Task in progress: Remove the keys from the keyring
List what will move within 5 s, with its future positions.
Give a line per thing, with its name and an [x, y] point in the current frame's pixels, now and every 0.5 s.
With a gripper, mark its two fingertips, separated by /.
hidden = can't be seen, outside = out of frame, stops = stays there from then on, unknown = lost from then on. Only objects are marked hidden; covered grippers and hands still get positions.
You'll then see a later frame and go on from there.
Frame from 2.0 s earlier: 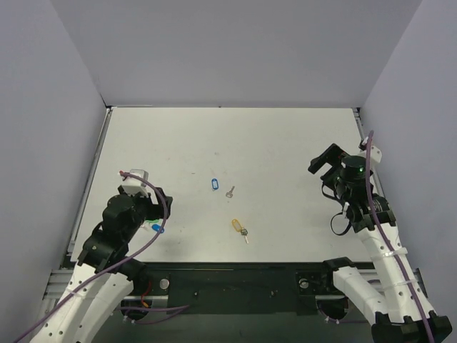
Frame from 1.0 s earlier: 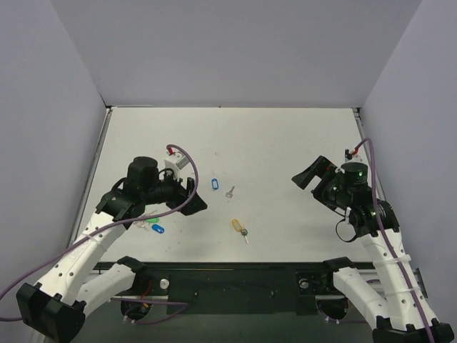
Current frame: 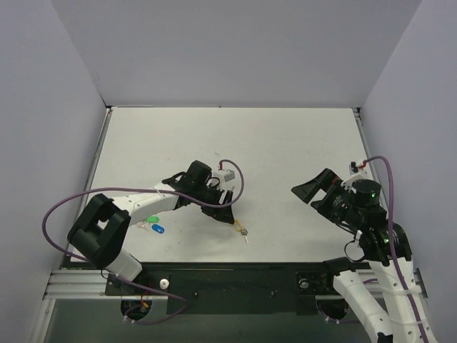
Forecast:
yellow key tag on ring: [236, 225] [236, 225] [236, 225] [236, 225] [236, 225] [236, 226] [237, 222] [238, 204] [240, 182] [241, 166] [240, 156]
silver key with dark head: [245, 235] [245, 235] [245, 235] [245, 235] [245, 235] [245, 235] [241, 227] [240, 209] [245, 193] [246, 180] [244, 170]
robot's left gripper: [223, 215]/[233, 221] [227, 214]/[237, 220] [234, 218]/[242, 223] [235, 220]/[242, 224] [236, 223]/[241, 226] [237, 226]/[240, 227] [239, 226]/[239, 226] [239, 206]/[239, 206] [239, 180]/[239, 180] [239, 163]/[239, 163] [239, 155]/[239, 155]
robot's right gripper: [293, 189]/[311, 202] [294, 193]/[312, 207] [294, 194]/[312, 208] [294, 194]/[313, 208] [295, 195]/[314, 209] [295, 196]/[314, 209] [295, 196]/[314, 209] [289, 176]/[297, 191] [280, 144]/[272, 154] [247, 142]/[237, 150] [250, 146]/[231, 149]

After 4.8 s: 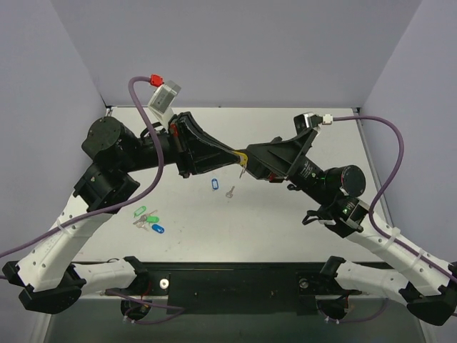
yellow key tag on ring: [240, 157] [238, 152] [233, 144] [227, 138] [223, 138] [221, 139] [219, 139] [217, 139] [215, 140] [216, 164] [223, 207]
silver key with dark head: [243, 171] [243, 167] [238, 161] [239, 158] [238, 158] [233, 159] [228, 159] [226, 159] [225, 159] [228, 174] [236, 207]
robot's left gripper: [238, 156]/[238, 156] [237, 151]/[237, 151] [232, 143]/[232, 143] [226, 136]/[226, 136] [221, 139]/[221, 139] [219, 139]/[219, 139] [217, 137]/[217, 137] [215, 138]/[215, 138] [215, 138]/[215, 138] [204, 145]/[206, 154] [194, 182]/[195, 196]
robot's right gripper: [248, 146]/[232, 151] [238, 149]/[221, 153] [243, 147]/[226, 150] [241, 147]/[228, 149] [241, 145]/[230, 147] [239, 145]/[232, 147] [235, 146]/[230, 147] [227, 147]/[224, 148] [226, 147]/[225, 147] [231, 157]/[230, 157] [230, 200]/[231, 200]

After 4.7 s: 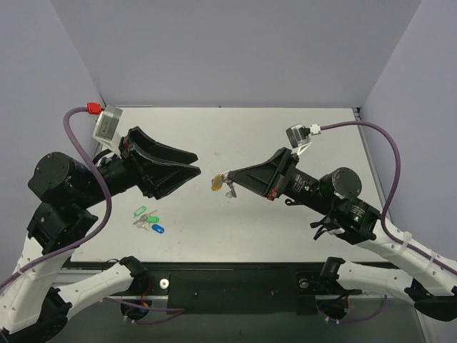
yellow key tag on ring: [217, 182] [226, 219] [229, 230] [228, 232] [227, 232] [226, 231] [225, 231] [224, 231] [223, 228] [221, 220] [219, 209]
silver key with dark head: [231, 185] [238, 218] [239, 230] [238, 233] [238, 232] [238, 231] [237, 230] [237, 229] [236, 225] [234, 217] [231, 207]
robot's left gripper: [196, 156]/[199, 168] [201, 200]/[200, 212] [211, 212]/[209, 220] [219, 214]/[216, 219] [222, 218]/[220, 223] [227, 219]/[225, 223] [226, 217]/[225, 220] [226, 218]/[226, 219] [225, 217]/[225, 217] [223, 209]/[223, 209] [221, 199]/[221, 199]
robot's right gripper: [228, 174]/[228, 174] [235, 216]/[236, 215] [236, 229]/[236, 228] [232, 227]/[232, 225] [232, 225]/[232, 224] [231, 224]/[231, 223] [231, 224]/[231, 223] [230, 222]/[230, 221] [229, 219]/[229, 218] [228, 210]/[228, 209] [225, 200]/[226, 199]

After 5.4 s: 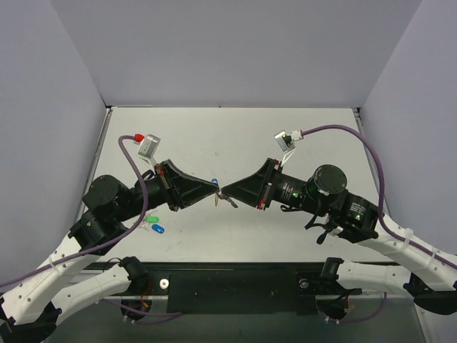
yellow key tag on ring: [216, 199] [215, 202] [216, 206] [216, 209] [216, 210] [215, 212] [216, 209] [216, 201] [218, 199] [214, 194] [215, 195]
silver key with dark head: [228, 199] [227, 200] [228, 206] [228, 208] [228, 207] [228, 207] [229, 202] [227, 191] stops
robot's left gripper: [218, 186]/[218, 186] [216, 183]/[218, 186] [199, 184]/[200, 191] [210, 195]/[208, 202] [214, 196]/[212, 201] [219, 197]/[219, 199] [219, 195]/[219, 195] [217, 186]/[217, 186] [218, 184]/[218, 184] [216, 185]/[216, 189] [201, 185]/[201, 188]
robot's right gripper: [221, 189]/[222, 189] [220, 190]/[221, 190] [223, 197]/[224, 196] [222, 199]/[222, 198] [222, 198]/[222, 197] [222, 198]/[222, 197] [222, 193]/[223, 191] [221, 183]/[222, 183] stops

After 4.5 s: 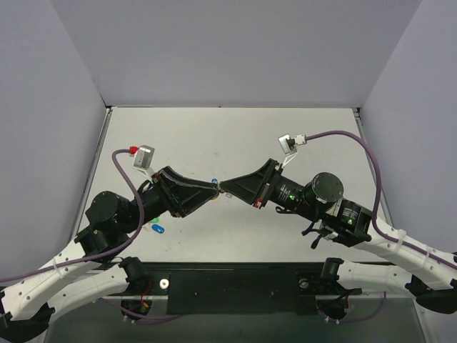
yellow key tag on ring: [214, 194] [215, 195] [214, 196] [212, 198] [214, 201] [217, 206] [216, 209] [216, 213] [215, 215] [213, 217] [212, 220]
silver key with dark head: [227, 189] [228, 189] [226, 190] [223, 191] [224, 192] [225, 195] [225, 200] [225, 204] [225, 206] [224, 208] [224, 210]
robot's left gripper: [215, 185]/[216, 189] [202, 185]/[201, 188] [210, 184]/[209, 186] [210, 186]/[210, 186] [212, 189]/[212, 189] [215, 199]/[215, 199] [216, 204]/[216, 204] [212, 205]/[212, 205] [210, 203]/[210, 203] [201, 200]/[200, 207] [215, 200]/[215, 207]
robot's right gripper: [221, 183]/[221, 183] [223, 183]/[224, 183] [220, 185]/[220, 184] [218, 186]/[218, 185] [217, 187]/[217, 187] [218, 195]/[218, 195] [217, 199]/[218, 198] [218, 200]/[218, 199] [219, 199]/[220, 199] [219, 200]/[219, 199] [216, 206]/[216, 205]

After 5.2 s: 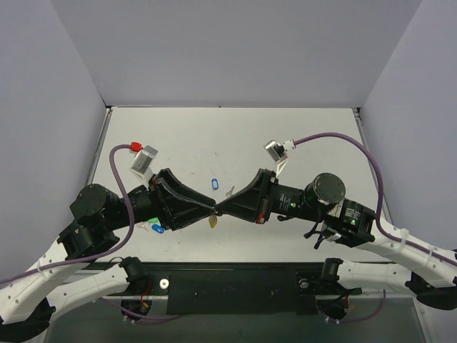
yellow key tag on ring: [213, 221] [212, 222] [213, 223] [210, 216] [209, 213] [209, 213] [209, 215] [210, 212] [212, 210] stops
silver key with dark head: [224, 210] [224, 213] [224, 212] [220, 205] [218, 202] [218, 202] [218, 201] [219, 200] stops
robot's left gripper: [215, 202]/[215, 209] [214, 208]/[214, 210] [214, 208]/[214, 208] [208, 201]/[208, 201] [208, 199]/[208, 199] [209, 199]/[209, 199] [208, 196]/[207, 204] [204, 195]/[203, 201] [204, 196]/[203, 201] [208, 195]/[207, 198] [208, 195]/[208, 197]

